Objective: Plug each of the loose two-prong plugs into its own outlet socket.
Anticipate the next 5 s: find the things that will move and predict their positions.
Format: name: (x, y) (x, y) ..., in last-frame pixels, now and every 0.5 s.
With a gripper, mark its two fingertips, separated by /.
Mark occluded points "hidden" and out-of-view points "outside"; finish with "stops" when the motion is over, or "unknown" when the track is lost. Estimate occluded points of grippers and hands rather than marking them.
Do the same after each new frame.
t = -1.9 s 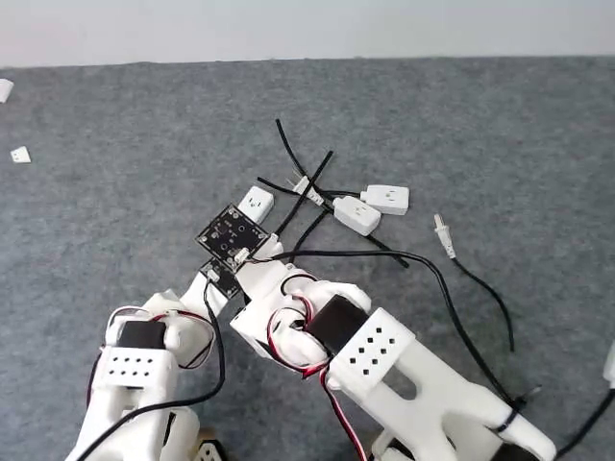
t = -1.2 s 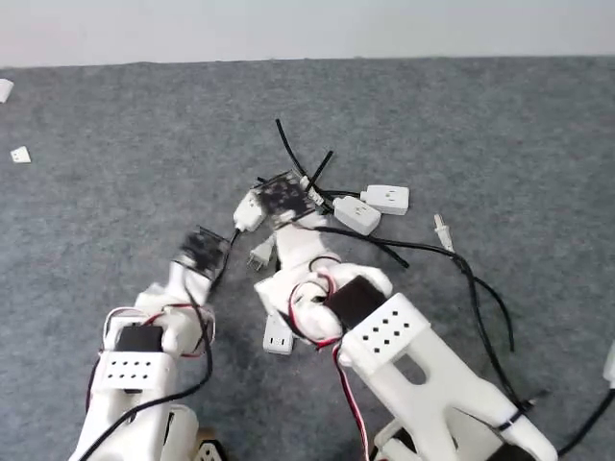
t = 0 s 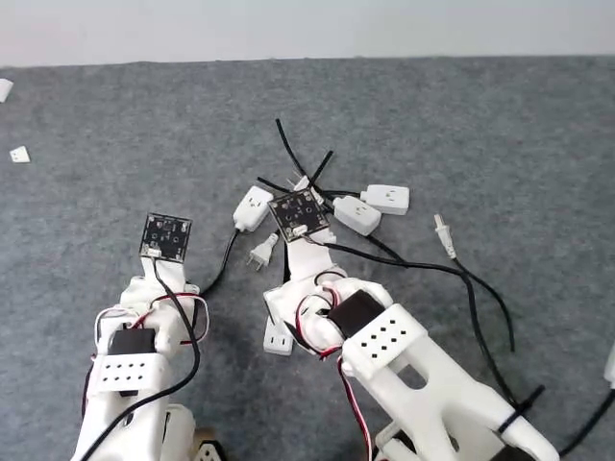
white outlet socket with black cord: (280, 329) (280, 329) (280, 329) (280, 329) (283, 321) (293, 300) (298, 279) (288, 275) (279, 271) (275, 279) (280, 303)
white two-prong plug with black cord: (307, 189) (307, 189) (307, 189) (307, 189) (308, 185) (309, 181) hidden hidden hidden (311, 176) (311, 176)
left gripper: (163, 265)/(183, 268) (201, 273)/(226, 277) (233, 287)/(263, 292) (257, 310)/(290, 317) (271, 313)/(304, 320) (280, 294)/(312, 299) (284, 270)/(316, 276) (273, 265)/(304, 270) (262, 259)/(293, 265) (259, 265)/(289, 271) (266, 288)/(296, 297)
right gripper: (286, 242)/(306, 236) (373, 214)/(392, 215) (425, 197)/(444, 201) (424, 196)/(443, 201) (430, 194)/(449, 199) (436, 193)/(455, 198) (434, 193)/(453, 198) (427, 193)/(447, 197) (420, 193)/(441, 197) (414, 193)/(435, 197) (410, 192)/(431, 196)

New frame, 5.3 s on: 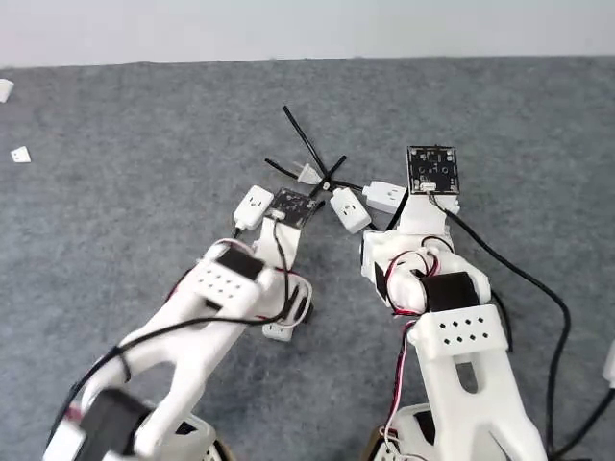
white outlet socket with black cord: (283, 317) (284, 310) (286, 303) (290, 293) (303, 278) stops
left gripper: (271, 303)/(301, 312) (272, 297)/(303, 305) (274, 292)/(306, 298) (278, 284)/(310, 289) (288, 273)/(323, 274) (276, 277)/(316, 281) (212, 285)/(250, 286) (148, 292)/(184, 292) (147, 293)/(182, 293) (145, 293)/(179, 294) (144, 294)/(177, 295)
right gripper: (407, 192)/(429, 195) (406, 192)/(428, 195) (405, 192)/(427, 195) (405, 192)/(426, 195) (405, 192)/(426, 195) (400, 193)/(421, 195) (378, 195)/(400, 195) (357, 197)/(379, 196) (347, 203)/(369, 201) (337, 210)/(359, 207) (328, 216)/(349, 212)

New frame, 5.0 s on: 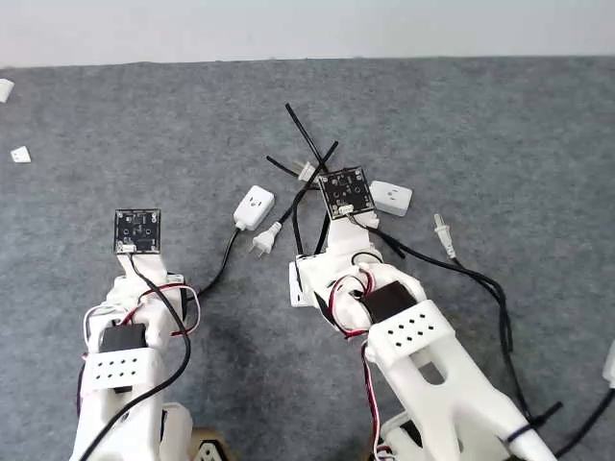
white outlet socket with black cord: (303, 282) (305, 284) (305, 289) (298, 295) (288, 297) (277, 300) (273, 291) (268, 283) (264, 275) (406, 281) (542, 289)
right gripper: (328, 216)/(349, 212) (324, 224)/(345, 219) (307, 246)/(329, 237) (284, 269)/(307, 256) (275, 289)/(297, 272) (266, 309)/(286, 288) (262, 302)/(283, 280) (258, 295)/(279, 271) (254, 287)/(275, 263) (398, 295)/(418, 269) (537, 304)/(555, 276)

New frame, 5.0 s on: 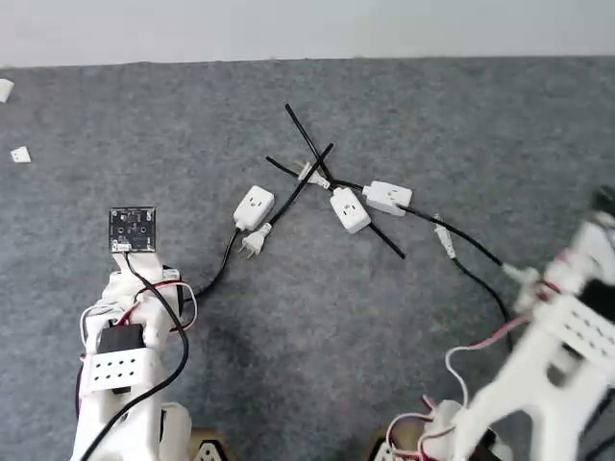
white outlet socket with black cord: (538, 286) (585, 321) (591, 327) (596, 333) (598, 336) stops
white outlet socket with black cord: (253, 208) (253, 208) (253, 208) (253, 208) (253, 208) (253, 208) (253, 208) (253, 208) (253, 208) (239, 207) (216, 200)
left gripper: (142, 286)/(173, 283) (142, 286)/(174, 283) (142, 286)/(178, 280) (142, 286)/(182, 277) (166, 266)/(204, 262) (198, 239)/(231, 241) (227, 217)/(258, 227) (234, 208)/(264, 222) (238, 201)/(265, 217) (226, 198)/(253, 214) (204, 190)/(229, 205)
right gripper: (533, 302)/(552, 274) (577, 334)/(596, 307) (583, 341)/(602, 314) (589, 347)/(608, 321) (557, 333)/(579, 320) (510, 312)/(538, 315) (491, 303)/(522, 315) (482, 301)/(513, 310) stops

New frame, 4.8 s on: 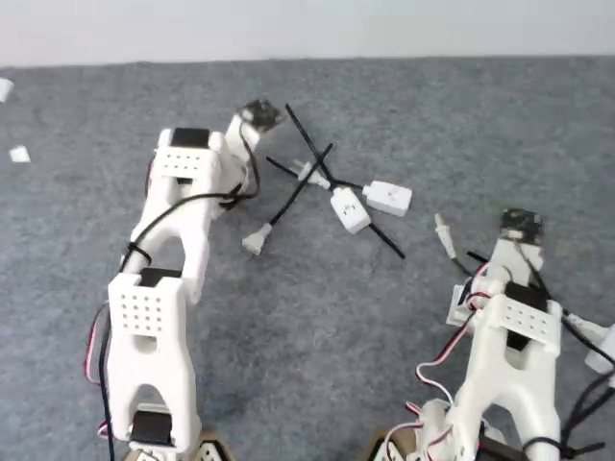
white outlet socket with black cord: (218, 200) (211, 200) (207, 202) (204, 203) (214, 216) (229, 232) (243, 248) hidden hidden hidden hidden
left gripper: (207, 189)/(232, 204) (199, 191)/(225, 207) (196, 192)/(224, 210) (194, 194)/(222, 213) (204, 209)/(233, 224) (217, 227)/(247, 238) (230, 246)/(260, 252) (236, 255)/(266, 265) (242, 265)/(272, 279) (248, 275)/(278, 292) (240, 279)/(270, 298)

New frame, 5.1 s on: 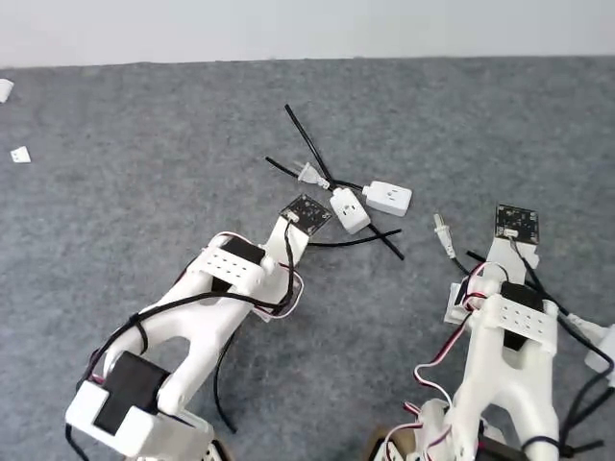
white two-prong plug with black cord: hidden hidden (268, 251) (268, 251) (268, 251) (268, 251) (286, 243) (350, 242) (410, 261) (422, 267) (435, 273)
left gripper: (238, 279)/(268, 299) (229, 279)/(261, 293) (221, 279)/(254, 288) (213, 277)/(251, 279) (209, 275)/(251, 269) stops
right gripper: (474, 301)/(504, 308) (474, 301)/(504, 308) (474, 301)/(504, 308) (421, 279)/(451, 279) (329, 253)/(354, 241) (301, 253)/(316, 235) (319, 249)/(330, 234) (372, 254)/(382, 241) (435, 257)/(445, 245) (455, 233)/(471, 221) (475, 209)/(496, 198)

